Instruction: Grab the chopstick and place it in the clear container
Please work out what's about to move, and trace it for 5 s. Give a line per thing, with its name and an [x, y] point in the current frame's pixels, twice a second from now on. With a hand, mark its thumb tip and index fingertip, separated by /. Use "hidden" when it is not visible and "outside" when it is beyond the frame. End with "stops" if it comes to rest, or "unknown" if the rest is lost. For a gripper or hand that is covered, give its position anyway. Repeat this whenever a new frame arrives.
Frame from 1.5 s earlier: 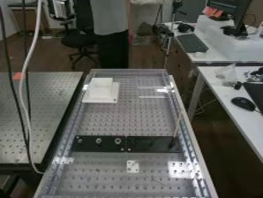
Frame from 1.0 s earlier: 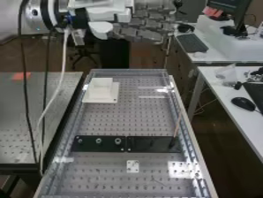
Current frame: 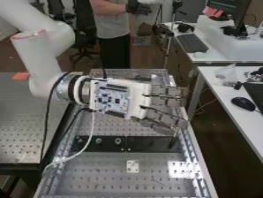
wooden chopstick: [178, 125] [178, 125] [178, 125] [178, 125] [178, 125] [178, 125] [178, 125] [178, 125] [178, 125] [178, 124] [182, 119]
five-fingered robot hand: [158, 79]/[186, 91] [162, 92]/[189, 102] [166, 105]/[191, 114] [170, 113]/[191, 120] [173, 114]/[188, 120] [174, 116]/[186, 120] [175, 118]/[183, 120] [176, 120]/[182, 120] [176, 120]/[182, 120] [177, 119]/[183, 120] [181, 116]/[188, 116]
black-gloved human hand: [145, 4]/[151, 8] [147, 8]/[152, 12] [148, 12]/[153, 16] [149, 15]/[154, 19] [150, 15]/[154, 19] [151, 16]/[155, 19] [152, 17]/[155, 19] [152, 17]/[155, 19] [152, 17]/[156, 19] [153, 16]/[156, 18] [156, 10]/[159, 13]

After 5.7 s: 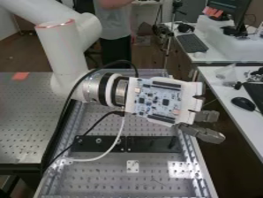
wooden chopstick: hidden [174, 75] [166, 68] [157, 61] [150, 66] [148, 73] [150, 80] [153, 87] stops
five-fingered robot hand: [186, 91]/[194, 92] [175, 58]/[182, 58] [166, 57]/[173, 57] [158, 56]/[164, 55] [151, 64]/[157, 65] [148, 71]/[154, 73] [149, 72]/[158, 75] [151, 71]/[164, 75] [154, 49]/[169, 49] [156, 30]/[175, 28] [162, 23]/[185, 23]
black-gloved human hand: outside outside outside [145, 1]/[147, 3] [144, 4]/[147, 7] [144, 7]/[147, 10] [146, 6]/[148, 10] [147, 4]/[150, 9] outside outside outside

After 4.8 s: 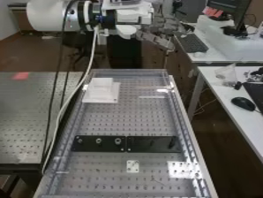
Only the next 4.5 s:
five-fingered robot hand: [158, 21]/[179, 21] [168, 26]/[194, 27] [186, 20]/[214, 19] [194, 18]/[222, 16] [195, 18]/[223, 16] stops

